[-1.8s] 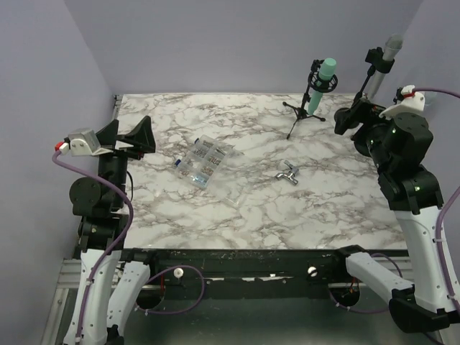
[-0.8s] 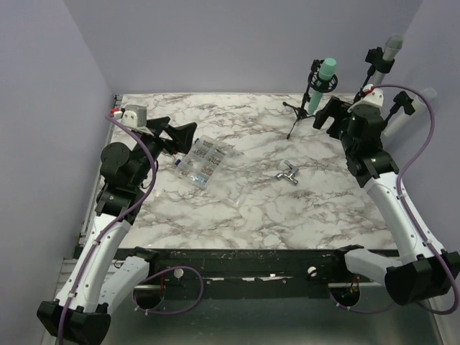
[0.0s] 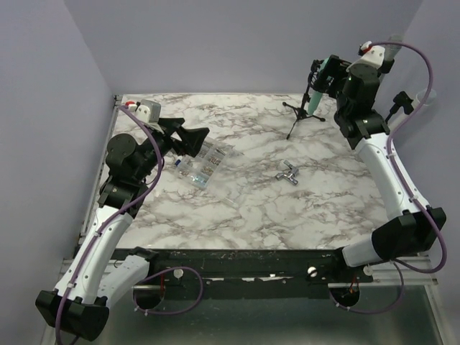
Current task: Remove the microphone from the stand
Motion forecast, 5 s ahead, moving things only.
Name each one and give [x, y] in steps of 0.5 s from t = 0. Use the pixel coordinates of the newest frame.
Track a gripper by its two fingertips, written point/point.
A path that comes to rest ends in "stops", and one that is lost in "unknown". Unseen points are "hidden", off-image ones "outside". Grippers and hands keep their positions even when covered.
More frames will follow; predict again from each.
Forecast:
mint green microphone: [321, 85] [321, 85] [321, 85] [322, 85] [322, 85] [324, 86] [324, 91] [324, 96] [326, 91] [336, 73] [360, 53]
black tripod stand with shock mount: [310, 96] [310, 96] [310, 96] [311, 96] [312, 96] [313, 98] [312, 103] stops
robot's left gripper: [185, 118]/[208, 128] [186, 119]/[209, 128] [187, 119]/[210, 129] [188, 119]/[212, 130] [189, 120]/[213, 130] [190, 120]/[213, 131] [191, 120]/[214, 132] stops
robot's right gripper: [323, 71]/[350, 80] [317, 67]/[343, 72] [317, 71]/[336, 74] [320, 71]/[335, 73] [321, 69]/[336, 72] [322, 68]/[337, 71] [320, 66]/[344, 70] [321, 75]/[344, 79] [325, 75]/[339, 77] [335, 51]/[350, 54] [370, 24]/[387, 29]

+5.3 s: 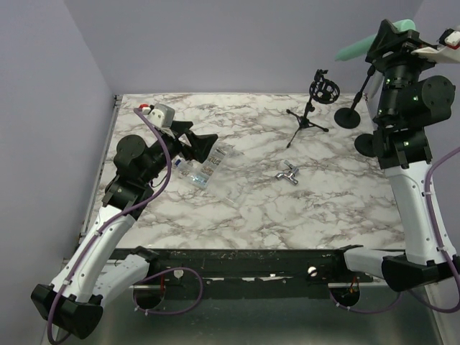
mint green microphone: [378, 40] [370, 93] [350, 155] [323, 190] [312, 205] [308, 209] stops
robot's left gripper: [193, 122]/[217, 134] [196, 124]/[219, 136] [202, 127]/[225, 140] [203, 129]/[226, 141] [205, 130]/[228, 142] [206, 131]/[229, 144] [207, 132]/[230, 145] [204, 130]/[228, 144] [204, 129]/[228, 142] [201, 100]/[227, 113] [205, 119]/[229, 138]
robot's right gripper: [389, 20]/[406, 27] [395, 75]/[408, 84] [362, 132]/[375, 140] [321, 168]/[335, 171] [305, 183]/[318, 183] [304, 183]/[316, 185] [304, 186]/[316, 189] [301, 185]/[318, 189] [306, 156]/[325, 162] [310, 145]/[325, 155] [303, 128]/[311, 140]

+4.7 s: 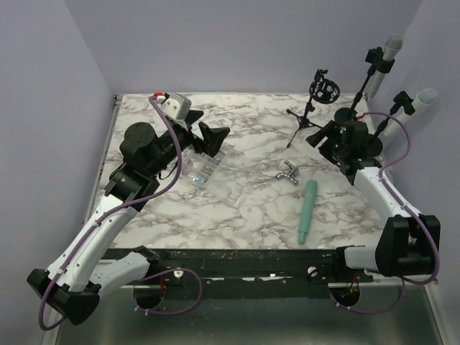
black tripod stand with shock mount: [313, 103] [313, 103] [313, 103] [313, 103] [313, 103] [313, 103] [311, 103] [306, 104] stops
robot's left gripper: [204, 112]/[229, 128] [207, 119]/[230, 139] [207, 117]/[231, 138] [213, 119]/[236, 139] stops
robot's right gripper: [309, 138]/[321, 149] [305, 119]/[312, 132] [311, 114]/[315, 123] [315, 110]/[318, 116] [313, 104]/[315, 110] [312, 107]/[312, 109] [311, 108]/[313, 109] [306, 108]/[308, 108] [302, 115]/[314, 118] [304, 110]/[311, 122] [305, 107]/[304, 116]

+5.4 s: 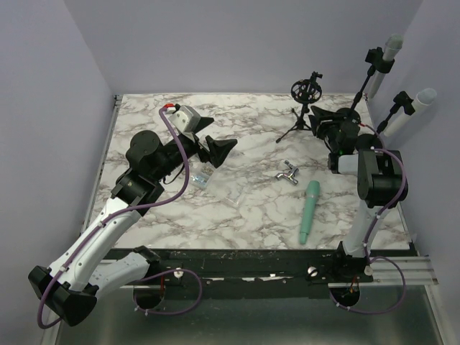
black tripod stand with shock mount: [303, 105] [303, 105] [303, 105] [303, 104] [300, 103] [296, 104] [295, 104] [295, 104] [295, 104] [295, 107] [293, 117]
robot's right gripper: [312, 107]/[309, 115] [310, 109]/[307, 116] [308, 109]/[306, 113] [308, 110]/[308, 111] [302, 107]/[303, 107] [302, 108]/[304, 108] [307, 113]/[317, 116] [302, 119]/[308, 128] [312, 87]/[321, 101] [315, 62]/[328, 77] [308, 81]/[322, 94]

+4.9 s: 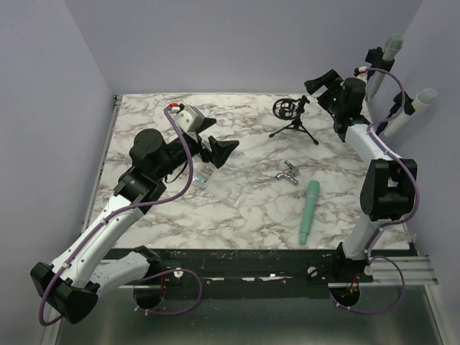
black tripod stand with shock mount: [293, 117] [293, 117] [294, 117] [293, 116] [286, 108] [283, 106] stops
robot's left gripper: [218, 120]/[239, 141] [218, 121]/[239, 141] [220, 122]/[241, 143] [221, 123]/[241, 143] [223, 124]/[243, 144] [226, 126]/[245, 145] [224, 125]/[244, 145] [227, 127]/[246, 148] [229, 128]/[248, 150] stops
robot's right gripper: [307, 83]/[321, 97] [309, 89]/[324, 101] [305, 123]/[320, 128] [293, 119]/[303, 121] [285, 108]/[294, 110] [284, 112]/[294, 115] [303, 110]/[320, 117] [329, 96]/[352, 108] [362, 64]/[385, 78] [369, 65]/[392, 75] [365, 71]/[385, 84]

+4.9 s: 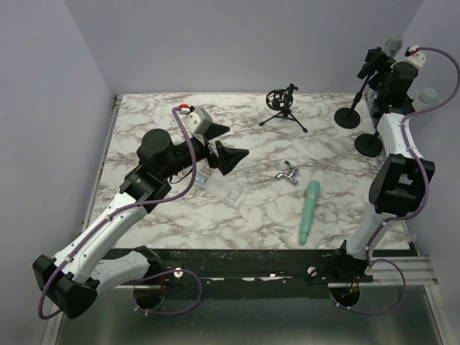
robot's right gripper: [366, 65]/[386, 78] [363, 80]/[383, 93] [363, 77]/[385, 88] [364, 78]/[380, 86] [369, 81]/[371, 82] [363, 90]/[364, 90] [349, 88]/[371, 99] [345, 101]/[364, 112] [346, 95]/[363, 105] [350, 100]/[357, 104] [348, 104]/[352, 105]

